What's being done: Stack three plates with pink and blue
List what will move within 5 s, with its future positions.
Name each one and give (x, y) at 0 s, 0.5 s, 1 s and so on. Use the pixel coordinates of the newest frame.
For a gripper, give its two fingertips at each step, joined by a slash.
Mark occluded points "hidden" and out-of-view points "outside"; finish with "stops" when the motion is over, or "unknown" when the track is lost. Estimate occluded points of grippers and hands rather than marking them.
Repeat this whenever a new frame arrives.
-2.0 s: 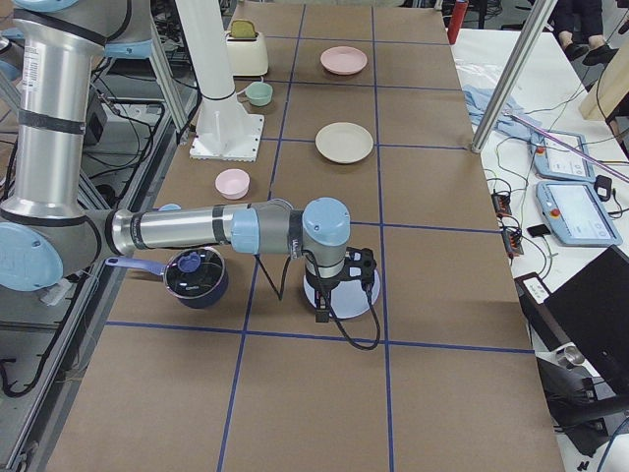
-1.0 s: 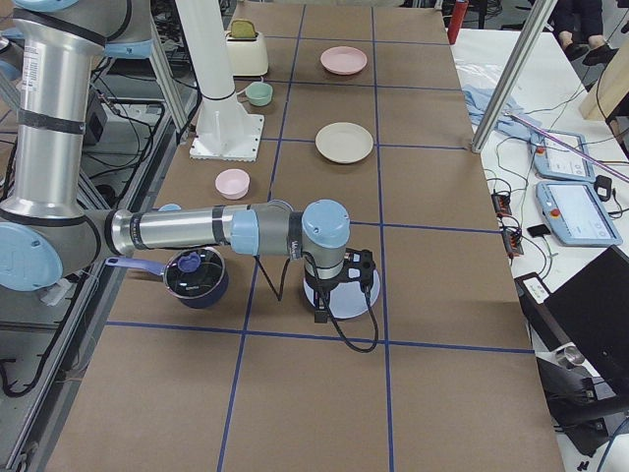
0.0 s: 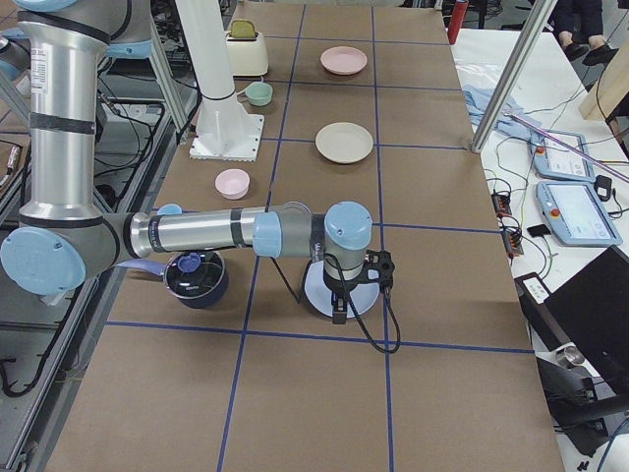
pink plate: (344, 60) (344, 60) (344, 60) (344, 60) (344, 60) (344, 60) (343, 58) (338, 51) (339, 45) (353, 42) (363, 41)
robot's left gripper: outside outside (361, 5)/(358, 11) (353, 25)/(352, 32) (348, 38)/(346, 45) (346, 44)/(344, 50) (343, 50)/(341, 54) (336, 48)/(335, 48) (337, 33)/(337, 34) (350, 33)/(350, 33) (360, 32)/(360, 32)
robot's right gripper: (338, 283)/(338, 317) (358, 268)/(361, 302) (359, 264)/(365, 297) (360, 263)/(368, 294) (359, 263)/(367, 295) (359, 263)/(367, 295) (359, 263)/(368, 294) (359, 263)/(368, 294) (358, 273)/(366, 304) (359, 296)/(368, 327) (354, 307)/(363, 336)

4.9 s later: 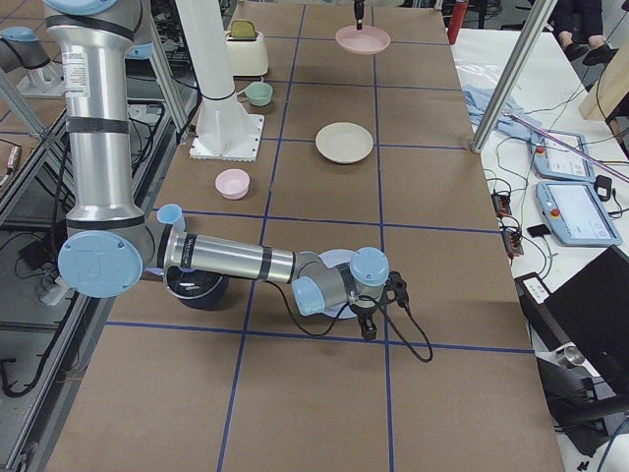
pink plate: (363, 39) (363, 45) (363, 50) (360, 74) (358, 98) (348, 120) (344, 132) (345, 136) (346, 141) stops
light blue plate: (341, 284) (341, 284) (341, 284) (344, 274) (348, 264) (355, 243) (362, 222) (369, 202) (376, 183) (372, 157) (364, 129)
robot's left gripper: (358, 31)/(358, 31) (359, 38)/(359, 38) (356, 42)/(357, 42) (352, 58)/(352, 58) (350, 86)/(350, 86) (338, 107)/(338, 107) (339, 119)/(340, 119) (342, 121)/(342, 121) (344, 109)/(347, 113) (354, 77)/(355, 83) (357, 55)/(356, 61)
robot's right gripper: (356, 303)/(365, 333) (349, 306)/(359, 333) (352, 306)/(359, 323) (353, 313)/(354, 316) (356, 296)/(356, 298) (360, 276)/(360, 277) (365, 255)/(365, 256) (369, 246)/(369, 247) (375, 225)/(375, 227) (376, 178)/(376, 180) (362, 151)/(362, 152)

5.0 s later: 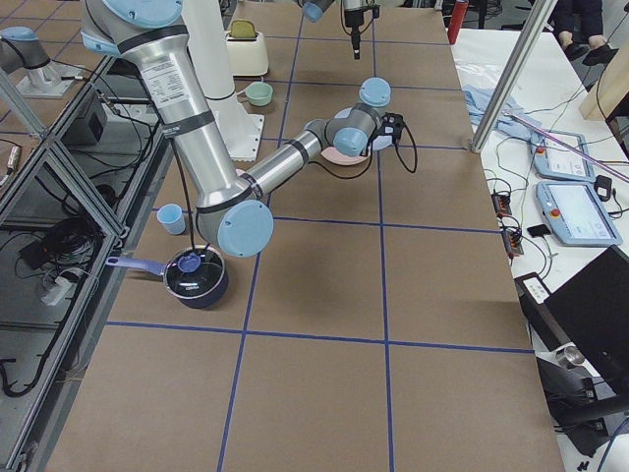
light blue plate: (364, 129) (357, 131) (351, 134) (346, 136) stops
robot's left gripper: (357, 55)/(356, 61) (359, 50)/(357, 56) (359, 51)/(358, 56) (359, 51)/(358, 57) (360, 43)/(358, 50) (366, 10)/(360, 20) outside outside outside outside outside
robot's right gripper: (362, 151)/(362, 152) (343, 148)/(343, 149) (343, 153)/(343, 154) (347, 145)/(347, 152) (370, 137)/(370, 158) (373, 180)/(381, 202) (353, 256)/(368, 283) (338, 288)/(348, 320) (335, 300)/(339, 334) stops

